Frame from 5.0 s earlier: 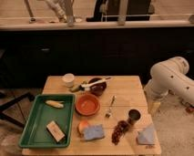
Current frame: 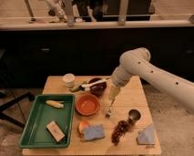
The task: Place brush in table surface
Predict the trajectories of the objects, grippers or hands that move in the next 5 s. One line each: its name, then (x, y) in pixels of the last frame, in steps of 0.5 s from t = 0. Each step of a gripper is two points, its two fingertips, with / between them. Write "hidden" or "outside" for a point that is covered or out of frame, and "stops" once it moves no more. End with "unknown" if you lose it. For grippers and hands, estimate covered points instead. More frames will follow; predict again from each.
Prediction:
robot's right gripper: (110, 98)/(110, 78) (106, 94)/(107, 76) (103, 92)/(104, 75) (102, 91)/(104, 74) (99, 91)/(102, 74) (95, 91)/(98, 74) (97, 91)/(100, 75) (102, 87)/(104, 79) (106, 84)/(106, 83) (110, 86)/(110, 84) (107, 89)/(108, 79)

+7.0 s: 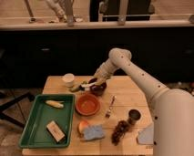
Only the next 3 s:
robot's right gripper: (96, 86)/(94, 75) (97, 87)/(93, 75) (97, 88)/(93, 76) (97, 89)/(93, 77) (97, 89)/(94, 77) (97, 88)/(94, 79) (97, 83)/(97, 82)

